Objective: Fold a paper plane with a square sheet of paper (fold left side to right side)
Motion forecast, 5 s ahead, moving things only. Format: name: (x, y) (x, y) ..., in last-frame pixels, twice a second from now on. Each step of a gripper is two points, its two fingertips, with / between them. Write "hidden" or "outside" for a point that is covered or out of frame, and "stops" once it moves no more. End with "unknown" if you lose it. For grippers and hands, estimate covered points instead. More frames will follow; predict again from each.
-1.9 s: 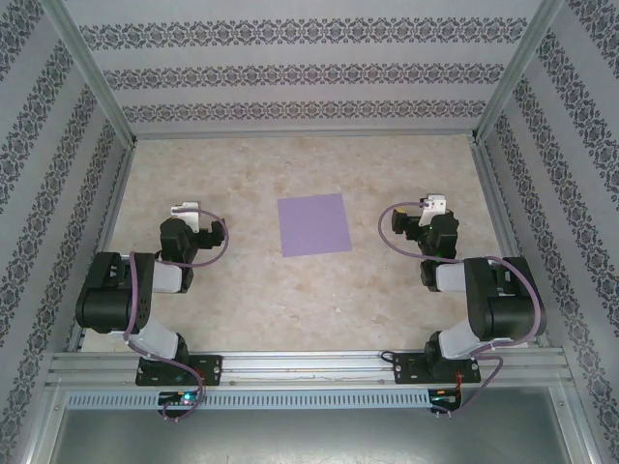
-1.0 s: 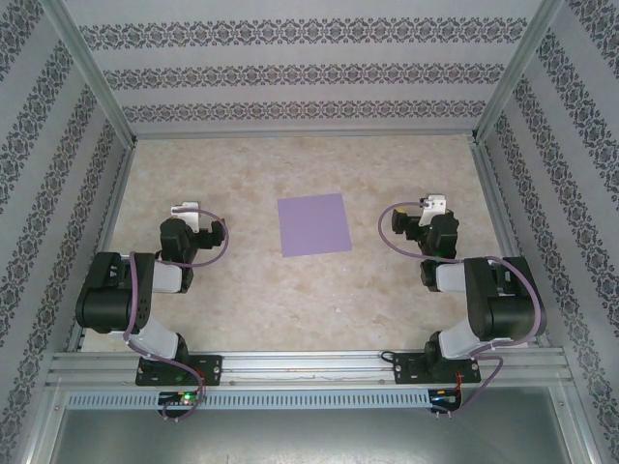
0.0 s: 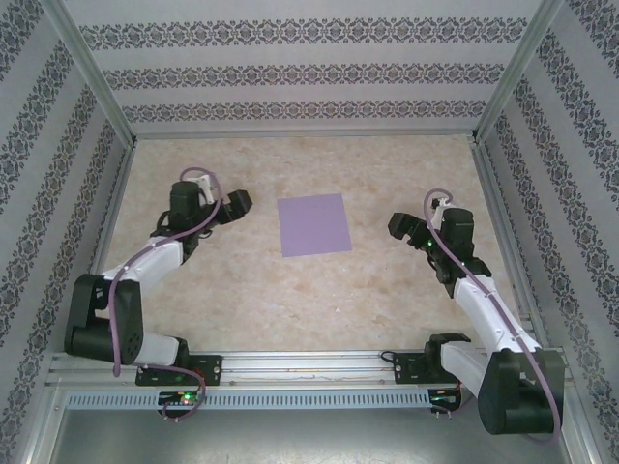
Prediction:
purple paper sheet: (314, 224) (314, 224) (314, 225) (311, 234) (309, 239) (308, 242) (308, 242) (308, 241) (308, 239) (305, 240) (315, 228)
robot's left gripper: (224, 206)/(248, 198) (294, 217)/(313, 214) (303, 235)/(319, 233) (298, 248)/(313, 247) (295, 246)/(311, 245) (288, 255)/(299, 254) (283, 262)/(291, 261) (283, 262)/(290, 262) (286, 261)/(293, 260) (286, 260)/(296, 259) (261, 228)/(277, 225)
robot's right gripper: (395, 218)/(422, 228) (385, 224)/(411, 237) (385, 227)/(412, 239) (384, 227)/(410, 237) (369, 223)/(397, 231) (325, 216)/(356, 214) (312, 220)/(342, 215) (307, 228)/(336, 222) (300, 233)/(326, 228) (303, 237)/(317, 235) (312, 222)/(322, 223)

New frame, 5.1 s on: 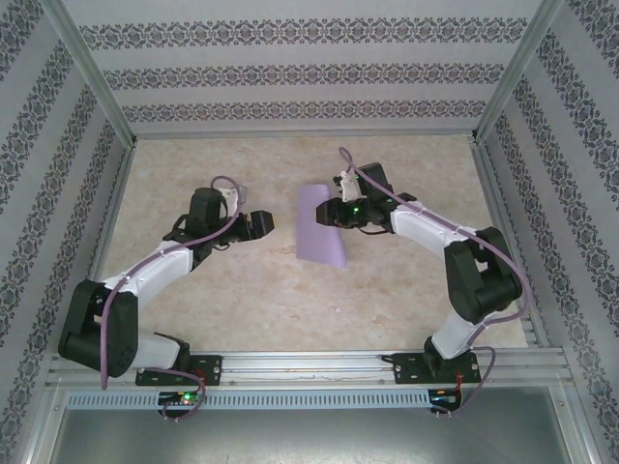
purple paper sheet: (318, 225) (327, 205) (309, 210) (299, 209) (300, 220) (301, 232) (301, 242) (298, 247) (296, 251) (299, 250) (305, 250)
robot's left gripper: (258, 224)/(274, 221) (269, 203)/(279, 203) (278, 193)/(279, 195) (281, 198)/(280, 200) (281, 201)/(281, 201) (281, 209)/(281, 209) (276, 244)/(276, 244) (272, 248)/(272, 248) (273, 248)/(275, 246) (278, 242)/(286, 236) (291, 242)/(299, 236)
robot's right gripper: (315, 218)/(323, 219) (322, 196)/(325, 197) (308, 201)/(309, 201) (300, 198)/(301, 199) (307, 194)/(308, 195) (320, 198)/(327, 202) (338, 216)/(346, 220) (325, 240)/(325, 240) (328, 248)/(328, 248) stops

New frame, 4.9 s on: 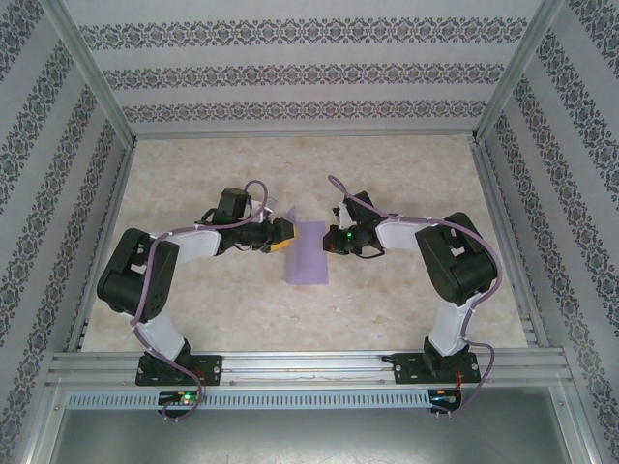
robot's left gripper: (289, 242)/(298, 236) (293, 244)/(298, 241) (294, 245)/(295, 245) (294, 246)/(295, 246) (295, 246)/(295, 246) (295, 246)/(295, 246) (288, 245)/(295, 242) (279, 245)/(291, 241) (287, 249)/(300, 246) stops
robot's right gripper: (324, 248)/(324, 248) (322, 249)/(322, 249) (321, 249)/(321, 249) (319, 241)/(325, 242) (305, 240)/(316, 244) (300, 238)/(305, 240) (303, 239)/(303, 239) (310, 244)/(310, 244) (313, 247)/(313, 247) (314, 247)/(314, 247) (329, 233)/(335, 235)

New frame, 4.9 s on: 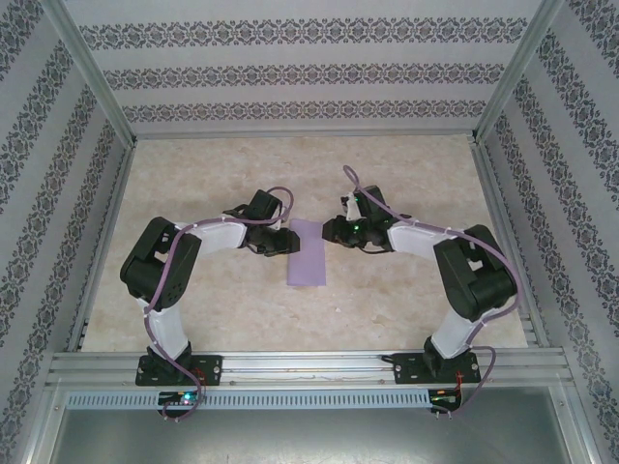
robot's left gripper: (287, 251)/(297, 250) (287, 252)/(299, 250) (287, 253)/(301, 252) (287, 254)/(303, 252) (287, 254)/(304, 253) (287, 254)/(304, 253) (287, 254)/(303, 253) (287, 254)/(303, 253) (287, 252)/(306, 251) (284, 238)/(302, 240) (305, 255)/(310, 255)
robot's right gripper: (323, 235)/(329, 237) (336, 236)/(344, 238) (335, 236)/(343, 239) (335, 236)/(343, 239) (335, 236)/(343, 239) (332, 239)/(340, 242) (321, 242)/(324, 243) (318, 252)/(319, 252) stops

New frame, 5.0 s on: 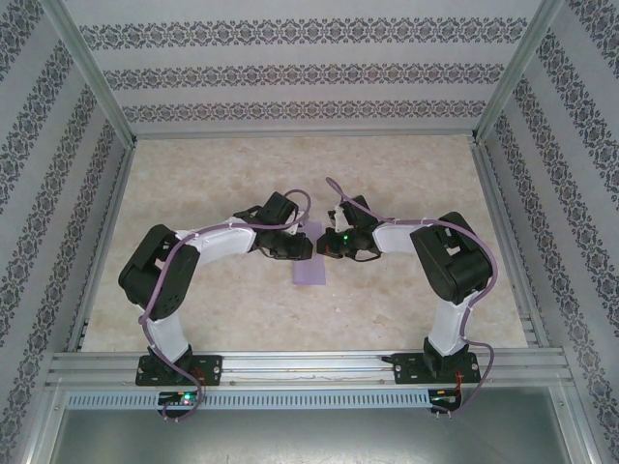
robot's left gripper: (305, 255)/(310, 255) (295, 260)/(299, 260) (291, 261)/(294, 260) (286, 251)/(288, 251) (296, 257)/(298, 257) (296, 260)/(297, 259) (295, 260)/(297, 260) (295, 260)/(297, 260) (295, 260)/(297, 259) (298, 256)/(299, 256) (297, 263)/(298, 263)
robot's right gripper: (317, 252)/(317, 252) (317, 252)/(317, 252) (317, 252)/(317, 252) (317, 252)/(317, 252) (317, 252)/(317, 252) (317, 252)/(317, 252) (313, 250)/(313, 250) (299, 243)/(299, 243) (300, 248)/(300, 248) stops

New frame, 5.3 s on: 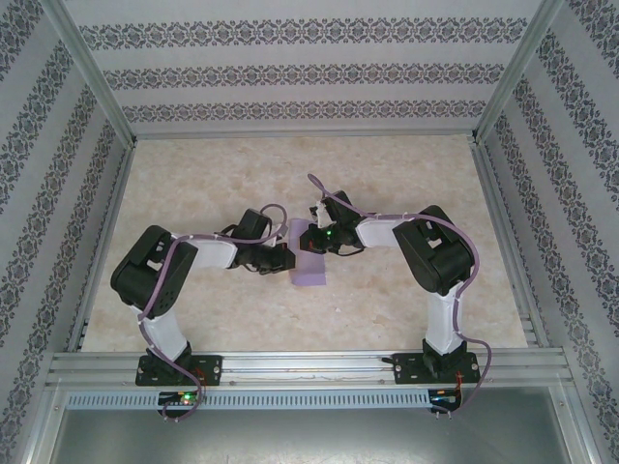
robot's left gripper: (295, 267)/(296, 266) (286, 281)/(287, 281) (295, 265)/(296, 264) (299, 273)/(299, 272) (294, 279)/(295, 279) (292, 286)/(292, 286) (290, 287)/(290, 287) (297, 274)/(298, 274) stops
robot's right gripper: (300, 248)/(300, 248) (300, 248)/(300, 248) (300, 248)/(300, 248) (300, 248)/(300, 248) (300, 249)/(300, 249) (300, 249)/(300, 249) (300, 250)/(300, 250) (300, 249)/(300, 249) (300, 249)/(300, 249) (305, 246)/(305, 246) (302, 267)/(302, 267)

